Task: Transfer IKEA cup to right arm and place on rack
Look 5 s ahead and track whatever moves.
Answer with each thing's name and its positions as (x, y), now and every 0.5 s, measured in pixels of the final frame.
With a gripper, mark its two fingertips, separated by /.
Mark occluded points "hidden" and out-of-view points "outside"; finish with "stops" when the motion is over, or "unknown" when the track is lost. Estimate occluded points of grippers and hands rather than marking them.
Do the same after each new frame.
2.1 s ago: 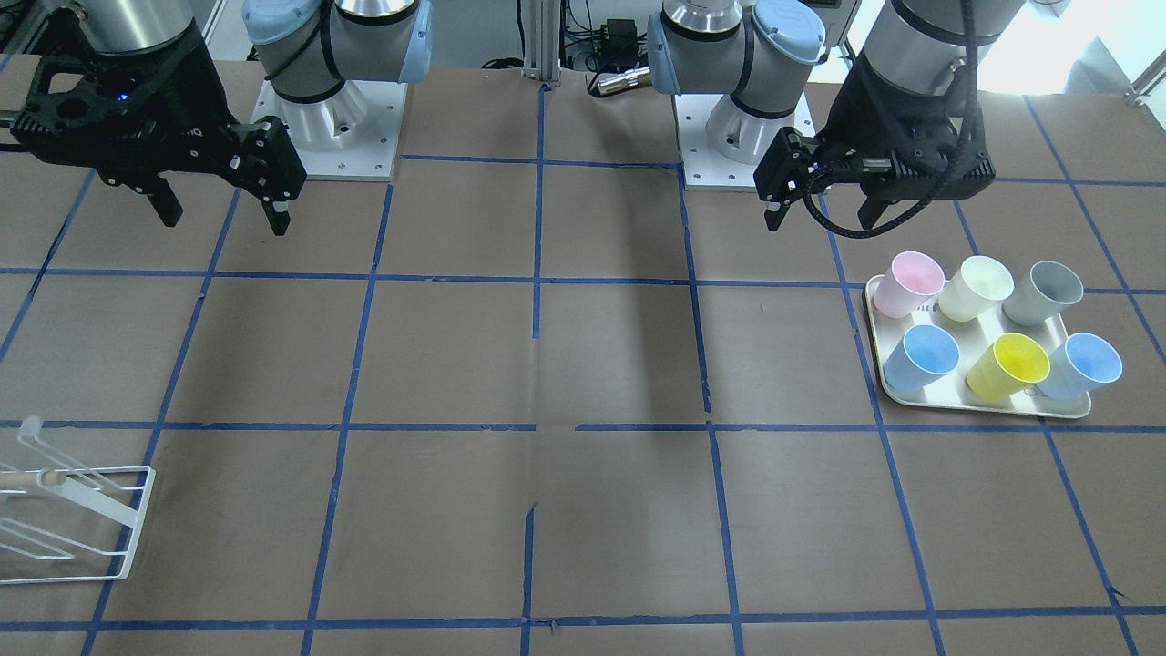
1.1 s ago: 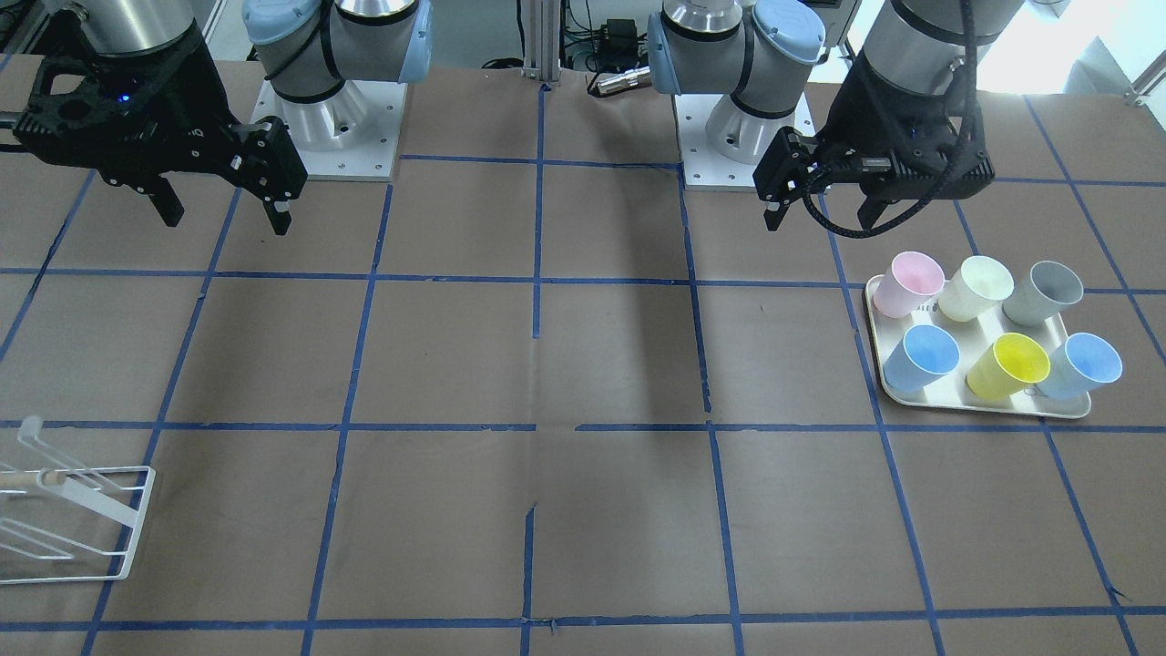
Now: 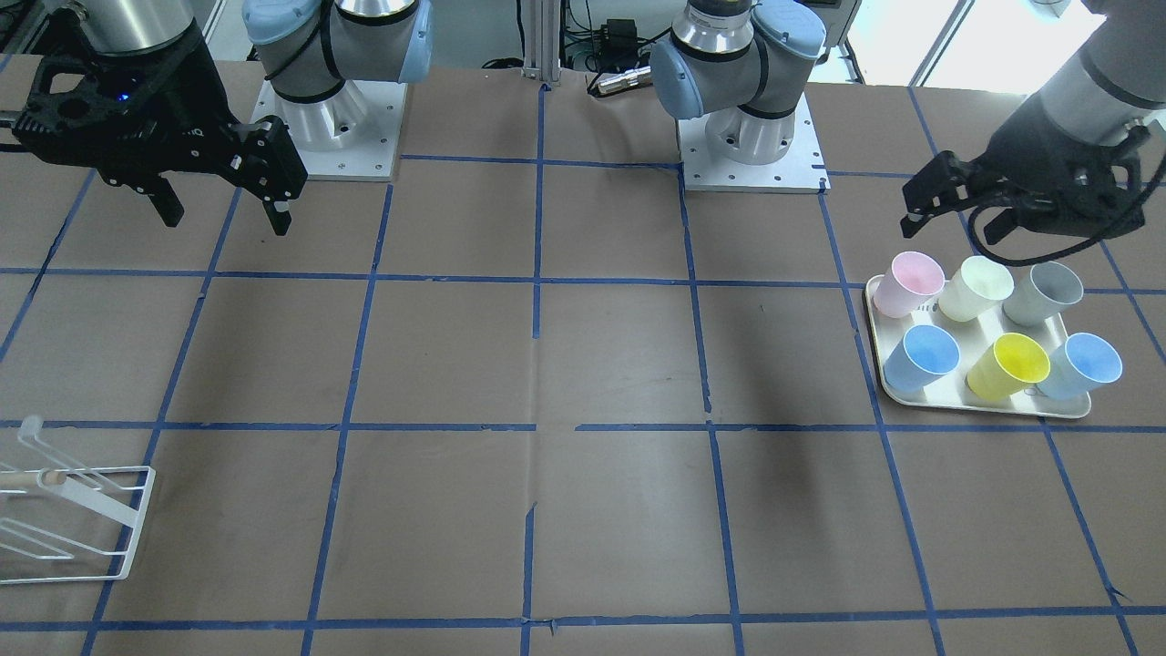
light blue cup: (1080, 366) (1080, 366) (1080, 366) (1080, 366) (1080, 366) (1078, 365) (1077, 365) (1037, 327) (993, 284) (948, 241) (798, 210)
robot's left gripper: (982, 239)/(905, 233) (1083, 277)/(1014, 265) (1159, 320)/(1090, 307) outside/(1111, 335) (1151, 358)/(1093, 353) (1132, 366)/(1089, 362) (1109, 366)/(1096, 364) (1115, 348)/(1114, 348) (1164, 318)/(1164, 318) (1020, 253)/(1018, 252) (777, 208)/(776, 207)
robot's right gripper: (278, 230)/(180, 222) (278, 230)/(180, 222) (278, 229)/(181, 222) (278, 228)/(181, 221) (278, 228)/(180, 221) (278, 229)/(180, 221) (278, 229)/(180, 222) (278, 229)/(180, 222) (277, 229)/(180, 222) (269, 229)/(170, 221) (256, 218)/(164, 213)

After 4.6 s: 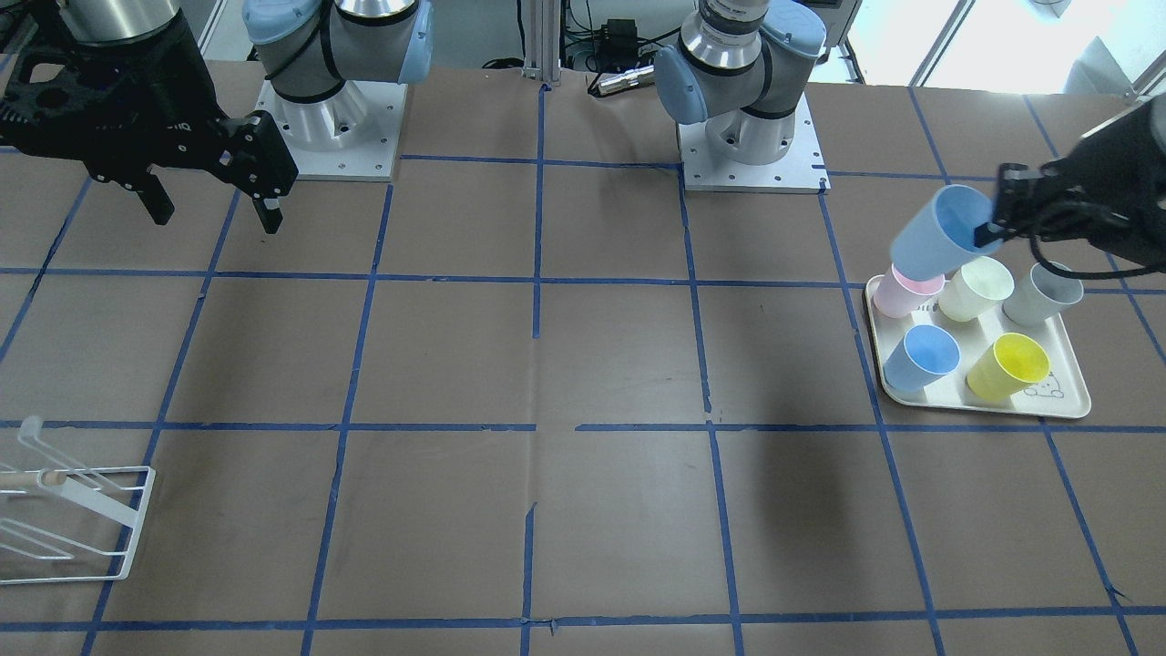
light blue cup: (940, 233) (767, 205) (595, 176) (529, 150) (495, 126) (468, 106) (457, 96) stops
robot's left gripper: (978, 242)/(976, 241) (741, 205)/(740, 204) (609, 188)/(608, 187) (519, 178)/(519, 176) (488, 144)/(489, 143) (475, 133)/(475, 131) (462, 121)/(463, 119) stops
robot's right gripper: (269, 228)/(171, 220) (249, 214)/(161, 211) (255, 182)/(191, 185) (337, 118)/(299, 130) (345, 101)/(336, 117) (322, 93)/(332, 102) (338, 112)/(341, 96) (382, 117)/(373, 97) (423, 115)/(404, 98) (432, 116)/(412, 100) (434, 113)/(417, 99)

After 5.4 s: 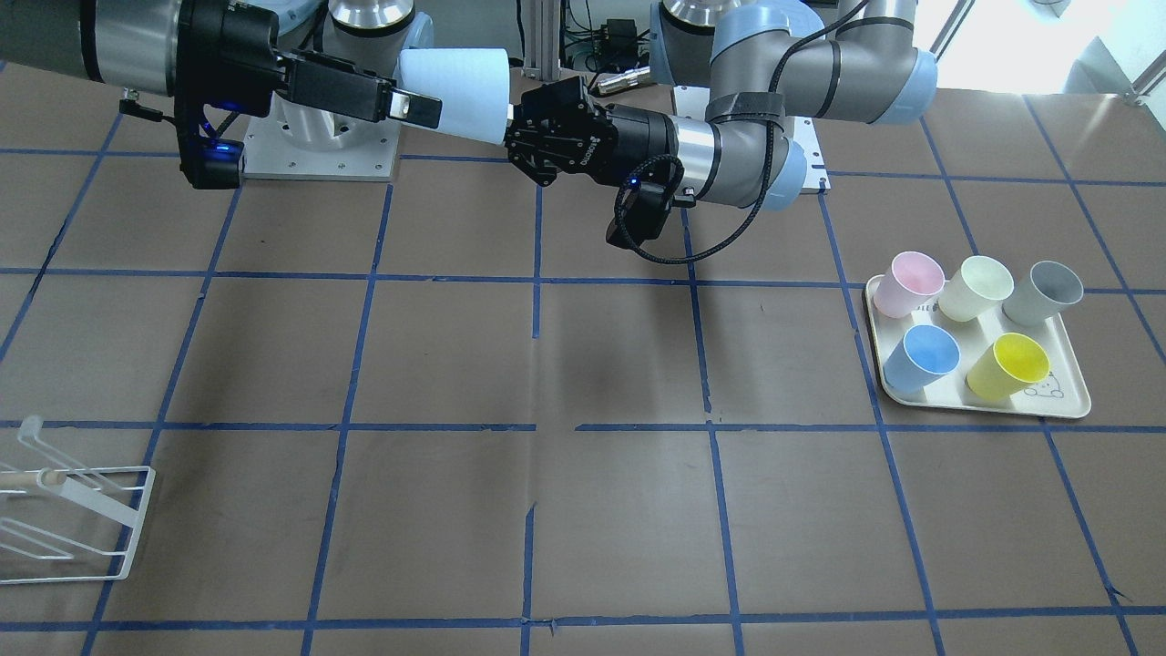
light blue cup: (455, 95) (461, 98) (463, 101) (457, 104) (451, 107) (396, 142) (325, 186) (226, 241) (127, 290) (71, 350) (42, 389)
robot's left gripper: (461, 119)/(461, 117) (461, 119)/(461, 117) (461, 120)/(461, 117) (459, 132)/(465, 104) (463, 136)/(472, 101) (510, 174)/(527, 133) (562, 231)/(579, 191) (616, 282)/(611, 254) (678, 317)/(646, 306) (763, 321)/(710, 323) (826, 296)/(761, 303)
robot's right gripper: (436, 114)/(419, 100) (439, 113)/(424, 101) (440, 114)/(426, 103) (439, 113)/(426, 103) (423, 119)/(413, 108) (359, 142)/(358, 131) (299, 191)/(287, 181) (217, 242)/(181, 231) (124, 286)/(67, 276) (77, 351)/(13, 347) (39, 392)/outside

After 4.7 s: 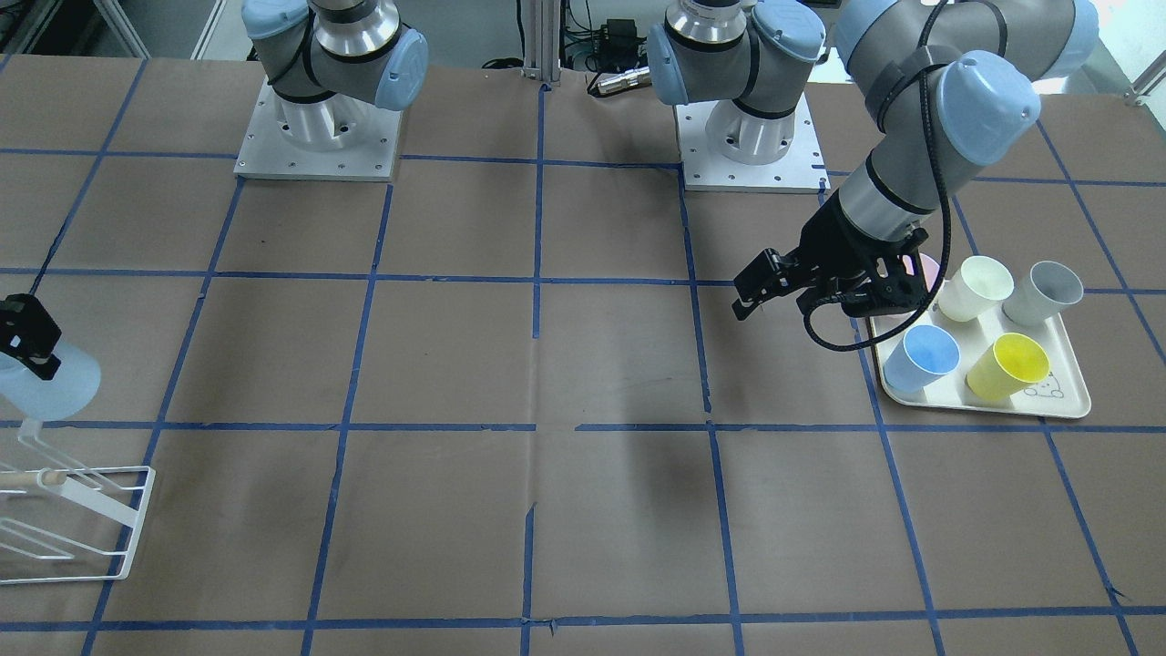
light blue cup: (46, 377) (39, 399) (36, 416) (40, 425) (50, 435) stops
robot's left gripper: (794, 311)/(736, 316) (855, 274)/(782, 284) (868, 225)/(780, 233) (873, 227)/(783, 234) (859, 231)/(770, 235) (854, 234)/(765, 237) (851, 235)/(763, 238) (839, 237)/(752, 238) (836, 238)/(749, 238) (844, 235)/(756, 237) (846, 235)/(758, 236)
robot's right gripper: (52, 370)/outside (36, 400)/outside (33, 408)/outside (40, 420)/outside (48, 437)/outside (49, 415)/outside (67, 309)/outside (142, 231)/(48, 234) (282, 214)/(187, 221) (350, 198)/(254, 206) (352, 200)/(254, 208)

